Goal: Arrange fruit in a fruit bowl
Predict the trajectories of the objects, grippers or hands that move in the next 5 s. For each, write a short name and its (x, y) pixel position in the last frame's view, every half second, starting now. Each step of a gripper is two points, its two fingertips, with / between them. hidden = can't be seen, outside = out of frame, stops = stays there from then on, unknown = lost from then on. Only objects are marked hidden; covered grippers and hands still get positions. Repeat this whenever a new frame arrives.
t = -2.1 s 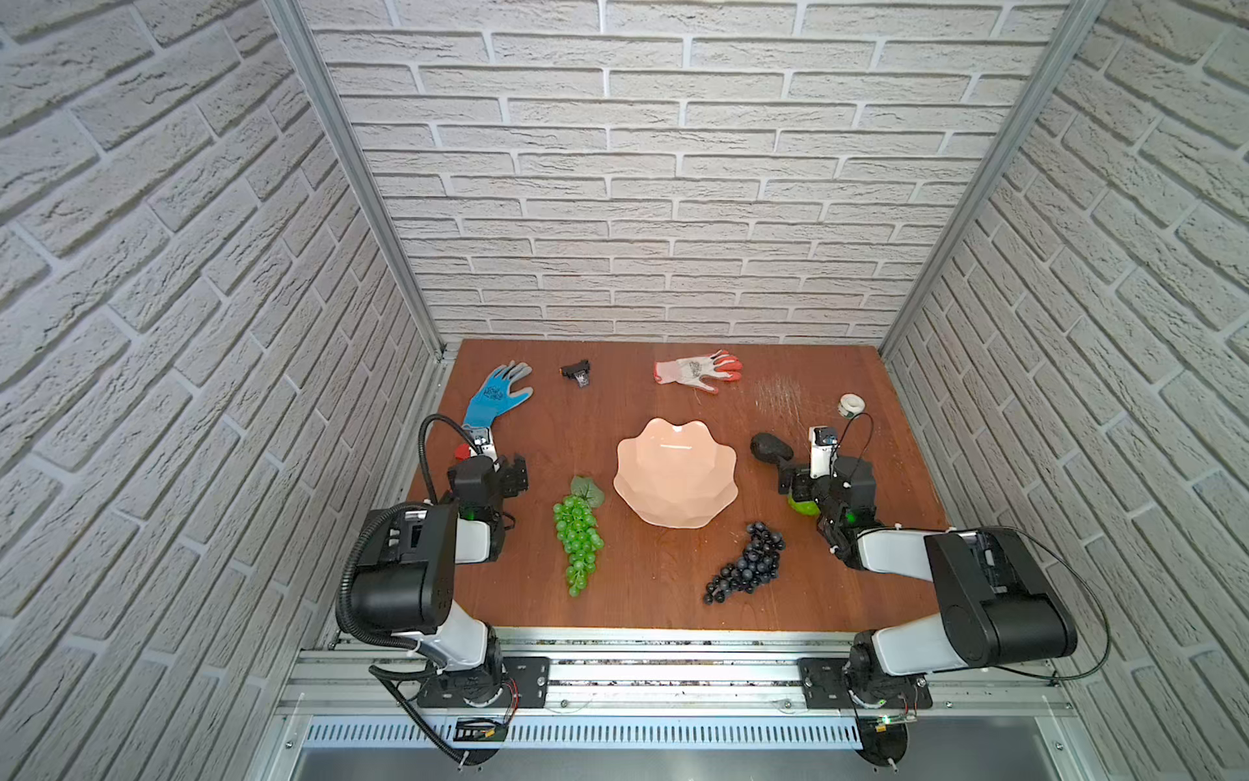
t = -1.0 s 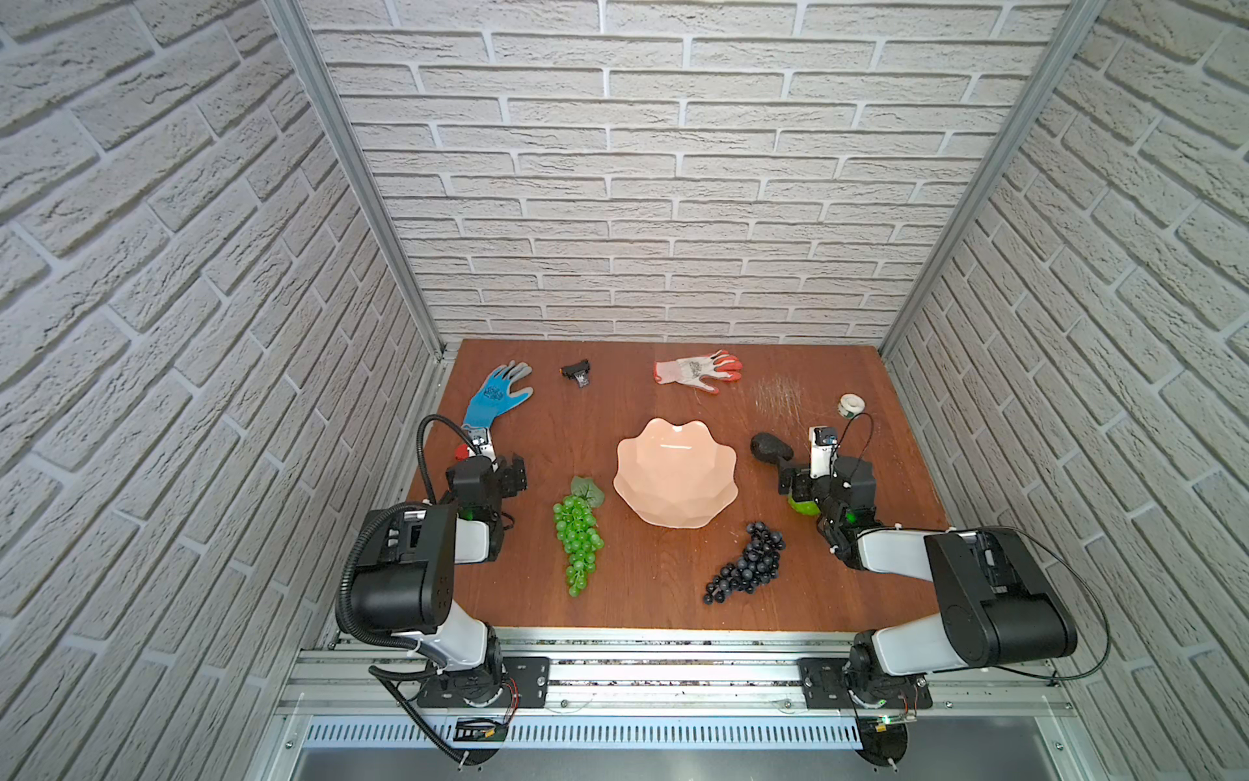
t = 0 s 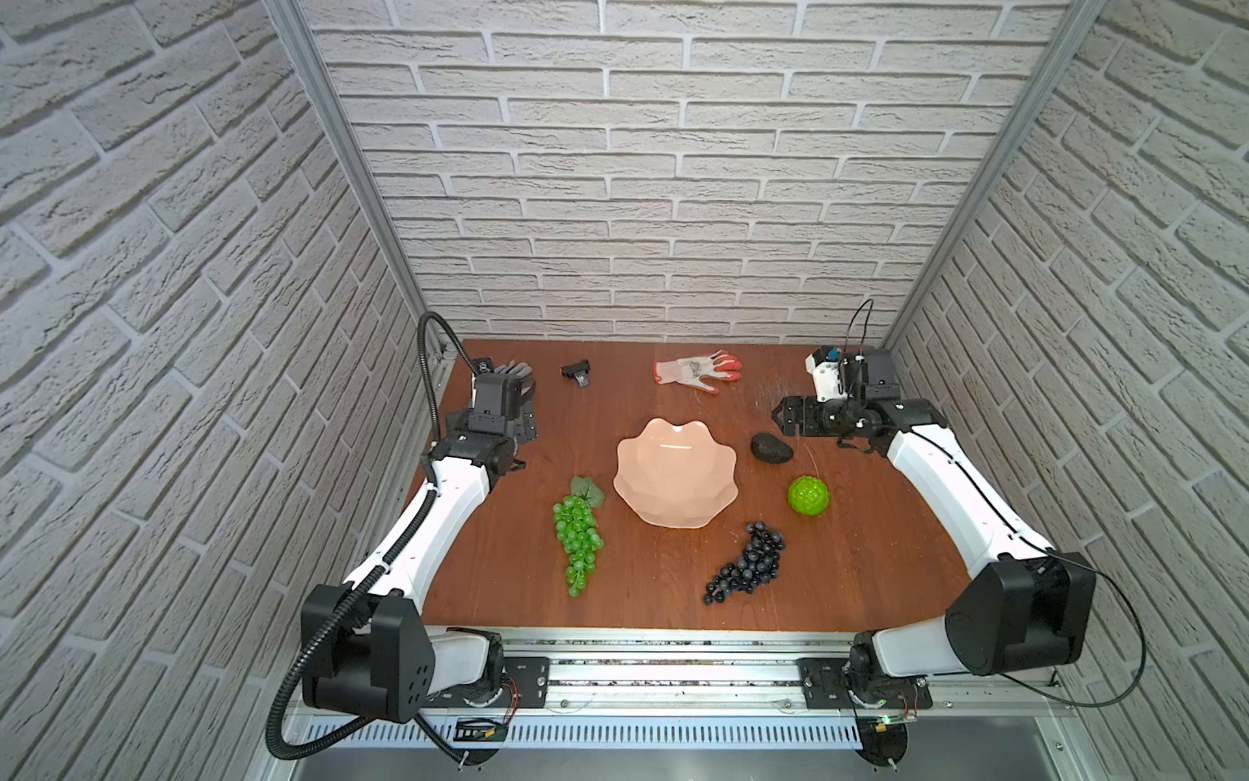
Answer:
dark avocado: (771, 447) (771, 447) (771, 447) (771, 447) (771, 447) (770, 449) (769, 451) (771, 435) (728, 433) (676, 458) (662, 456)
left gripper: (533, 428)/(533, 402) (540, 435)/(537, 407) (547, 442)/(542, 413) (554, 449)/(546, 418) (552, 449)/(544, 420) (551, 450)/(543, 420) (550, 451)/(541, 420) (550, 451)/(541, 420) (544, 451)/(535, 422) (541, 456)/(530, 425) (537, 458)/(527, 426)
right gripper: (777, 432)/(779, 402) (767, 437)/(783, 413) (757, 442)/(786, 424) (747, 447)/(790, 435) (749, 451)/(790, 441) (750, 453)/(788, 444) (751, 455)/(786, 447) (753, 435)/(788, 428) (708, 433)/(744, 430) (656, 459)/(691, 451) (643, 458)/(678, 450)

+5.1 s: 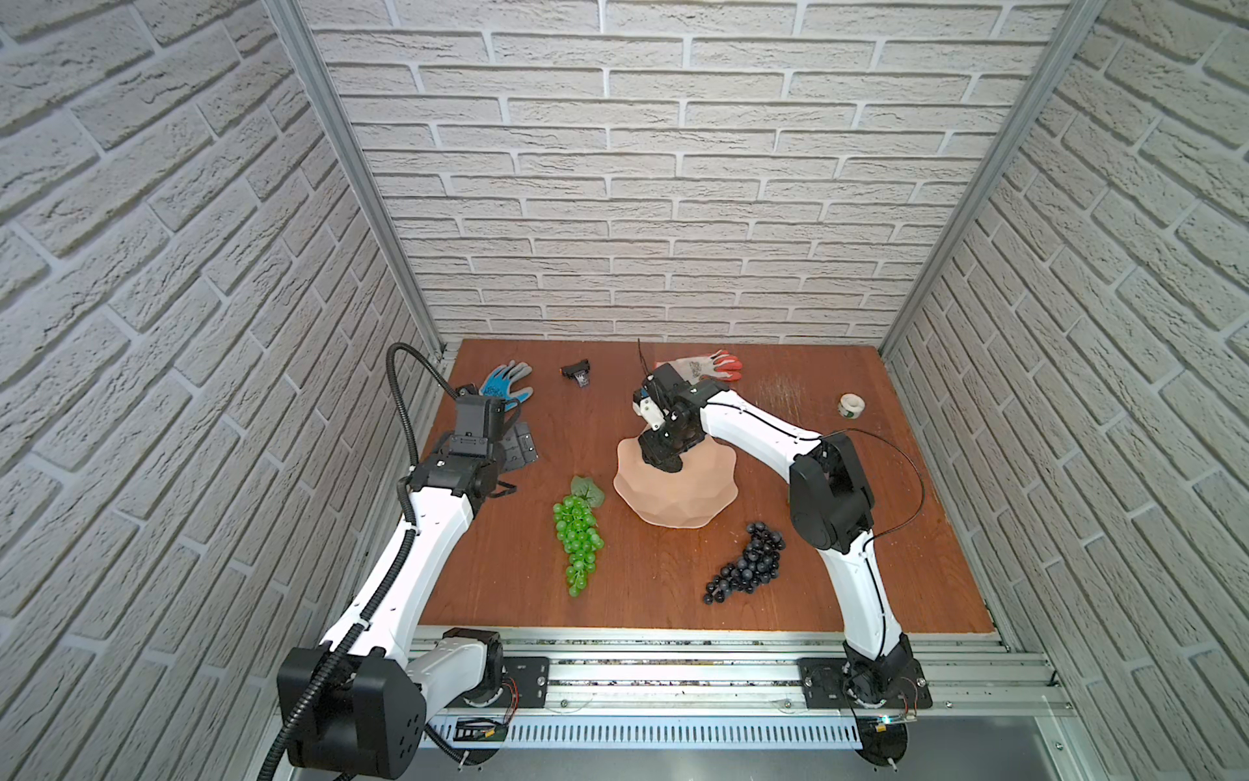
right gripper: (642, 457)/(677, 449) (642, 457)/(677, 449) (642, 461)/(675, 453) (642, 461)/(675, 453) (639, 463)/(679, 453) (638, 462)/(681, 451) (648, 456)/(687, 447) (694, 458)/(722, 451) (756, 473)/(784, 469) (788, 488)/(829, 492) (786, 486)/(829, 492)

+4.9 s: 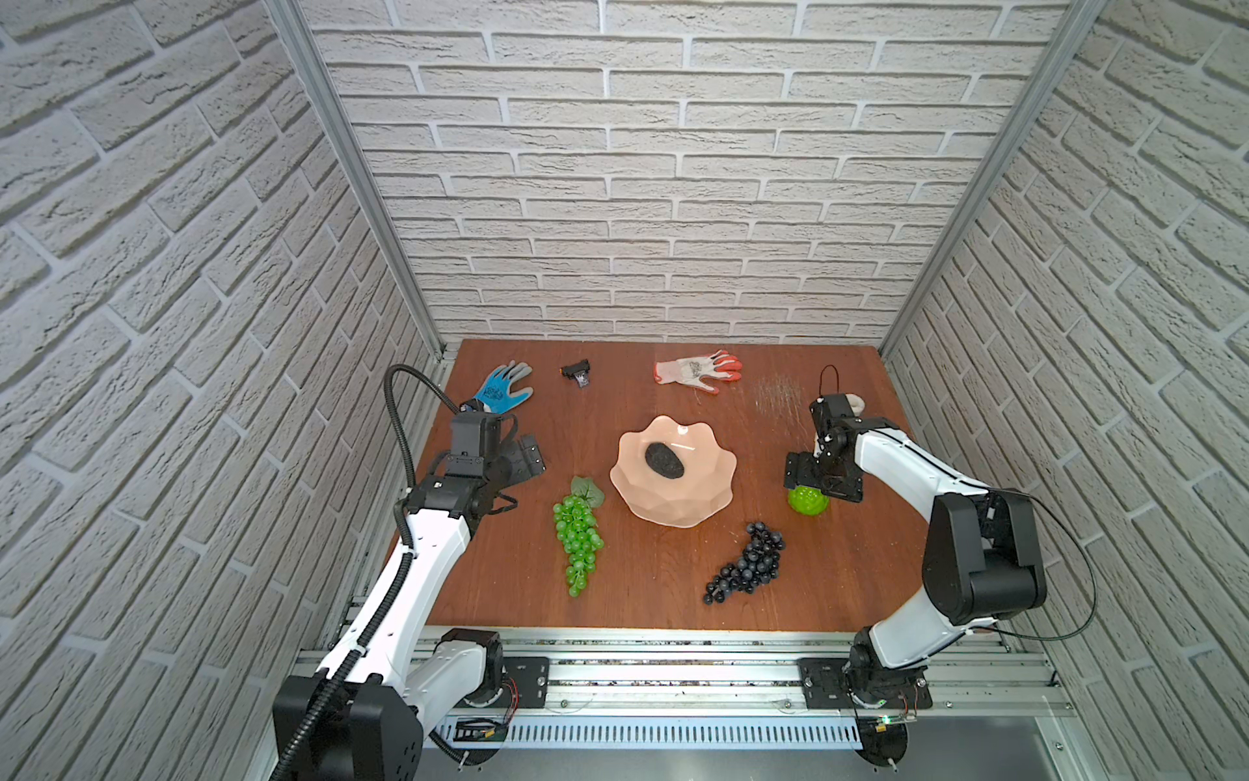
round green fruit: (808, 496) (807, 496) (805, 496) (796, 492) (757, 472) (718, 451) (704, 450) (698, 452) stops
right gripper: (786, 486)/(829, 492) (786, 488)/(827, 494) (785, 489)/(825, 496) (777, 487)/(816, 493) (738, 470)/(776, 470) (699, 452)/(736, 446) (685, 452)/(722, 444) (678, 456)/(716, 447) (676, 458)/(713, 448) stops

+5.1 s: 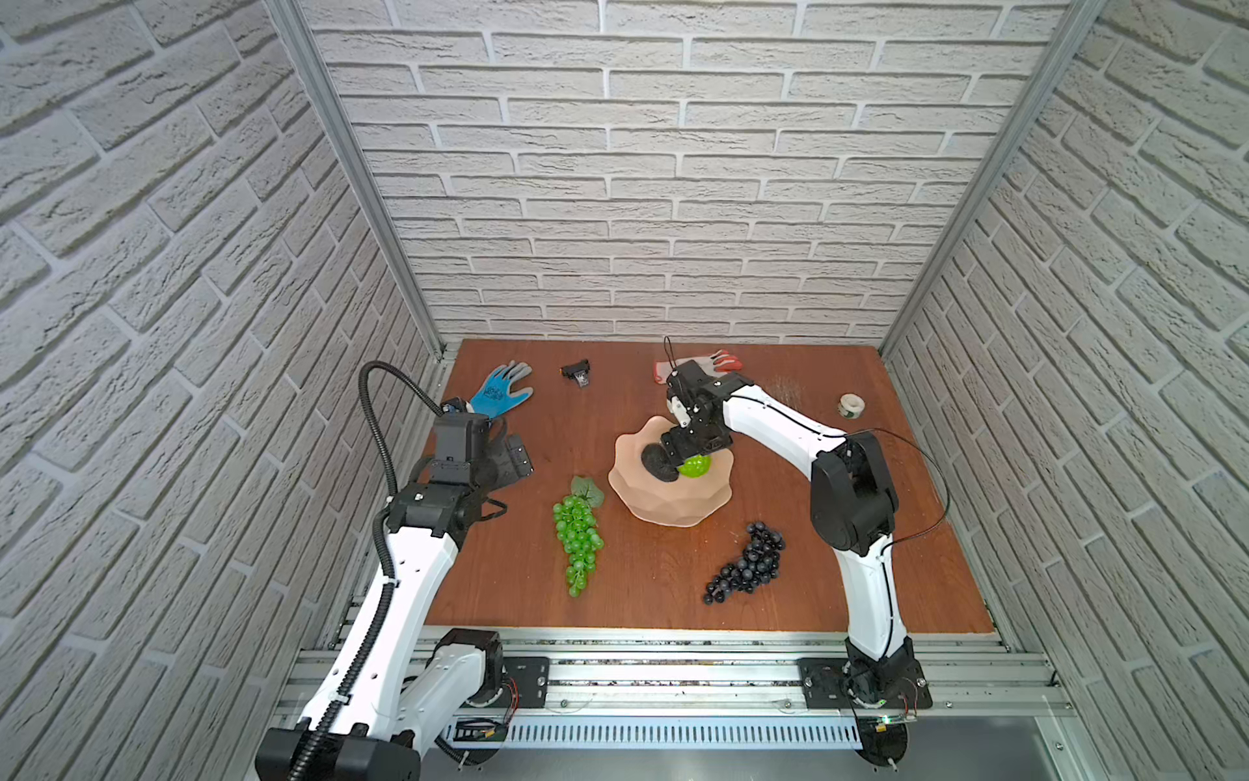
round green fruit: (693, 461) (689, 481) (683, 490) (683, 492) (683, 488) (683, 480) (682, 467) stops
right gripper: (669, 463)/(712, 449) (668, 462)/(712, 448) (668, 464)/(708, 450) (664, 493)/(701, 479) (667, 500)/(700, 481) (670, 496)/(699, 475) (670, 486)/(697, 463) (672, 481)/(699, 458) stops

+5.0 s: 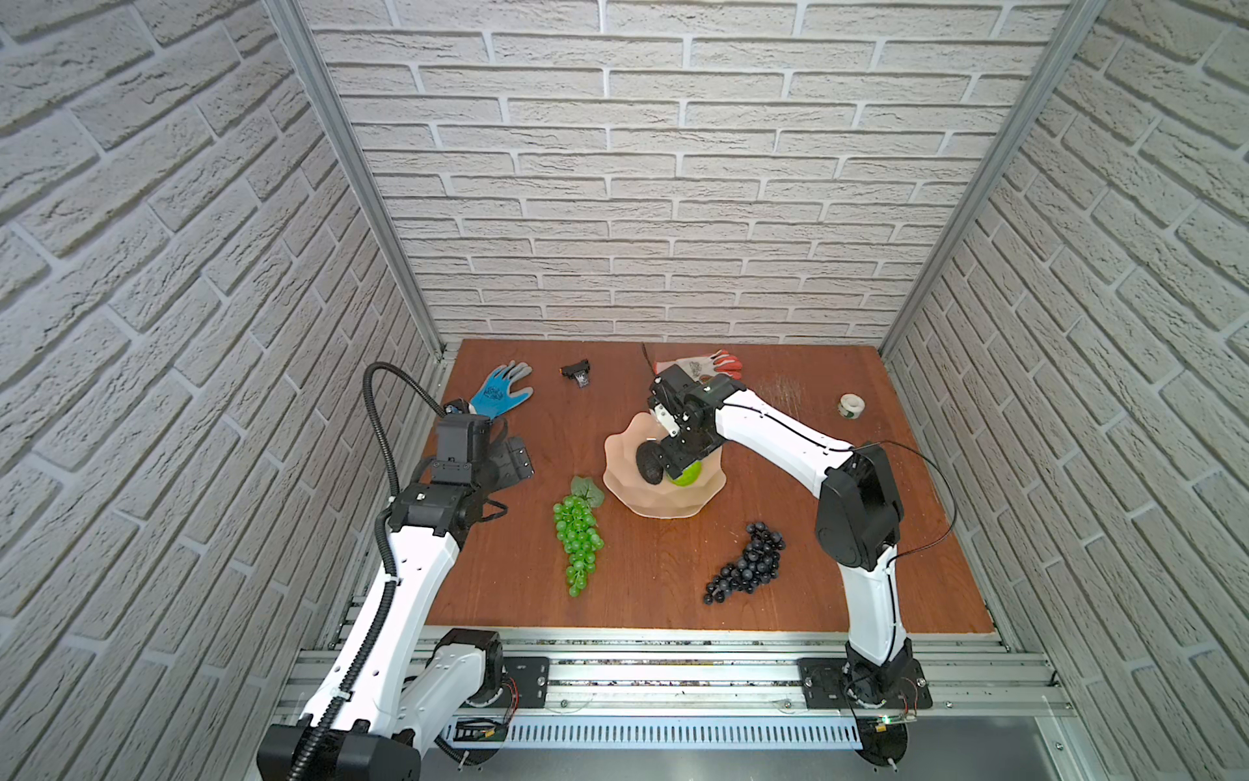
black grape bunch: (747, 562) (747, 562) (747, 562) (747, 562) (743, 561) (740, 560) (739, 540) (736, 498) (706, 469) (669, 468) (652, 480)
right gripper: (667, 474)/(703, 457) (705, 489)/(720, 473) (739, 521)/(778, 526) (737, 541)/(779, 553) (736, 543)/(772, 557) (734, 545)/(765, 560) (733, 527)/(760, 540) (730, 486)/(755, 498) (696, 460)/(720, 469) (654, 463)/(680, 467) (634, 476)/(661, 476)

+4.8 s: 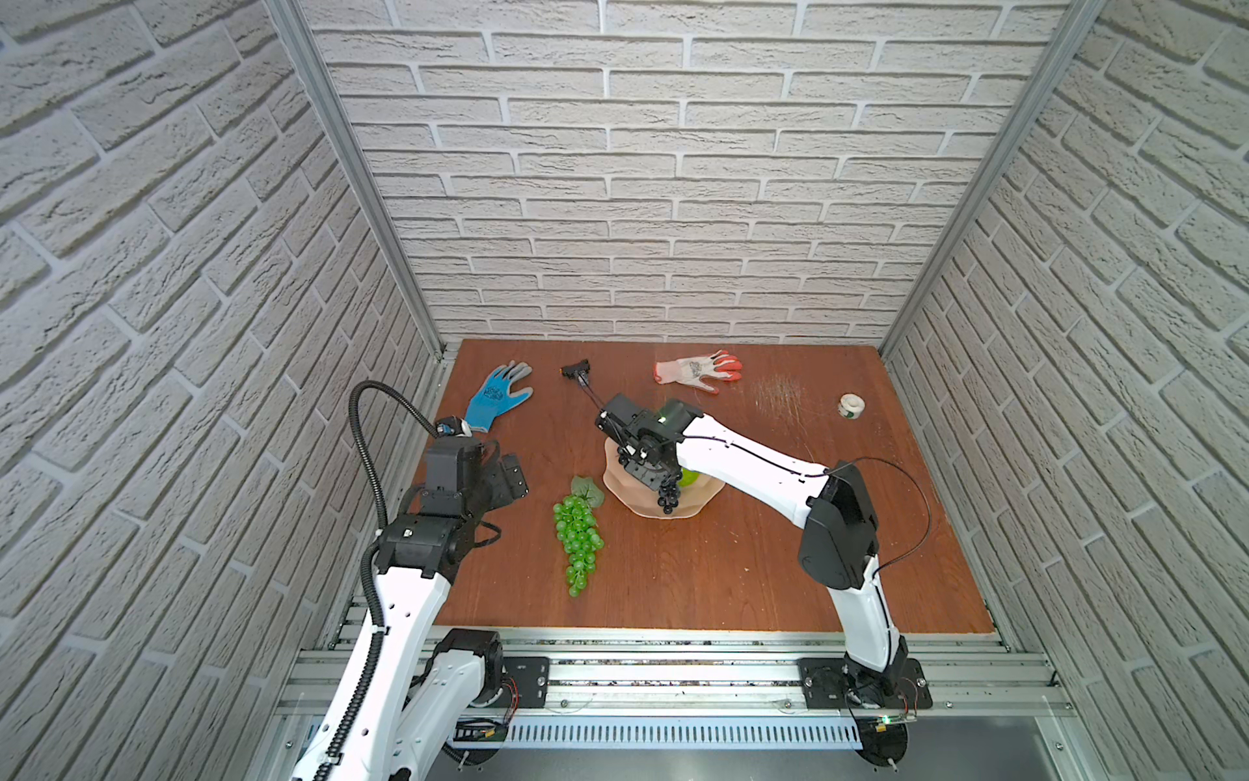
left gripper: (527, 490)/(515, 457) (525, 492)/(513, 459) (525, 492)/(513, 459) (525, 492)/(513, 459) (525, 492)/(513, 459) (525, 492)/(513, 459) (530, 487)/(518, 453) (542, 490)/(532, 456) (557, 500)/(550, 467) (572, 510)/(568, 478) (584, 510)/(580, 480)
right gripper: (636, 474)/(663, 474) (631, 477)/(659, 476) (628, 478)/(658, 476) (628, 481)/(660, 479) (631, 490)/(663, 487) (631, 499)/(660, 496) (629, 495)/(658, 493) (621, 486)/(651, 488) (609, 480)/(639, 488) (597, 474)/(626, 488) (608, 480)/(635, 493)

